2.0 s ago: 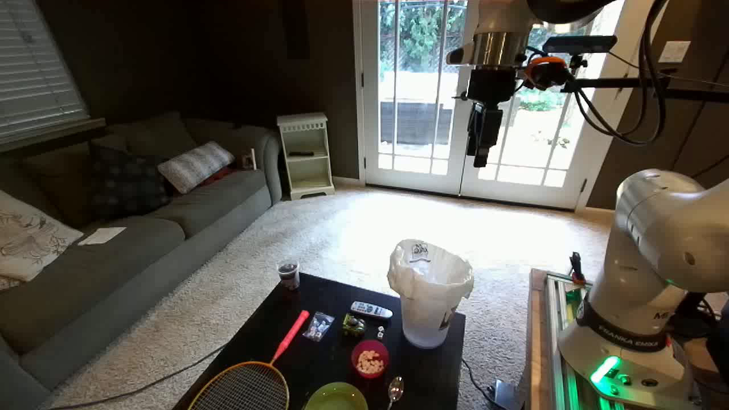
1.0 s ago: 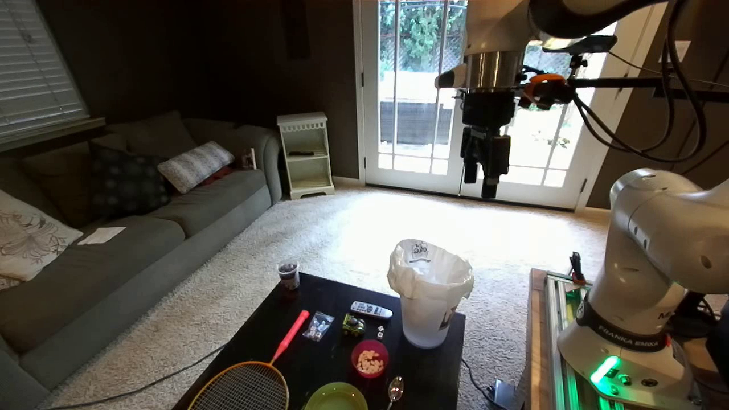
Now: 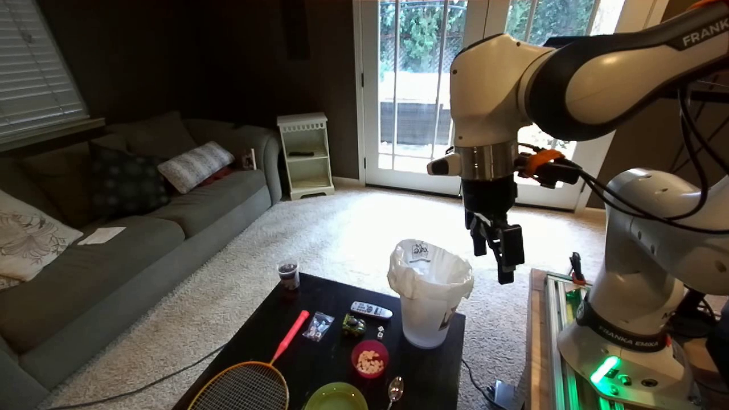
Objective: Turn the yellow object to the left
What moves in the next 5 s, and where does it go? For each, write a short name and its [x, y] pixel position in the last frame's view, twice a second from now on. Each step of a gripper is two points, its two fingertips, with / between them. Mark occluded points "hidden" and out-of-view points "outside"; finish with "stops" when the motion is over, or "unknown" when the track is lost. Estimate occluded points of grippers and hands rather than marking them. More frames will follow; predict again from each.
gripper: [480, 253]/[502, 279] [480, 261]/[503, 287] [462, 331]/[486, 371] [456, 373]/outside [456, 377]/outside [446, 384]/outside [446, 406]/outside outside outside outside outside

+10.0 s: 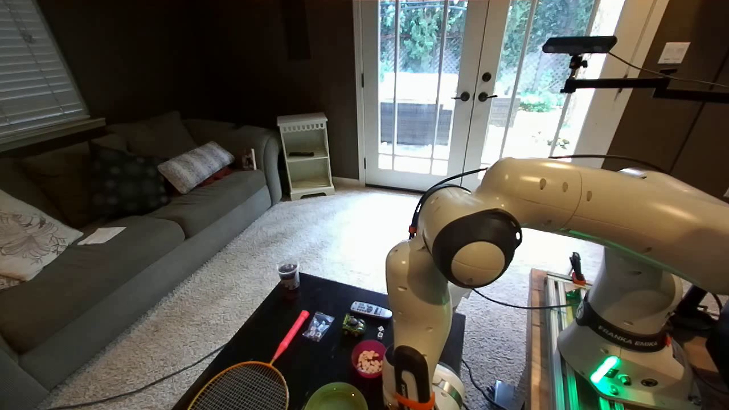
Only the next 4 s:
gripper: outside outside outside outside outside outside outside [404, 409]/outside [400, 394]/outside

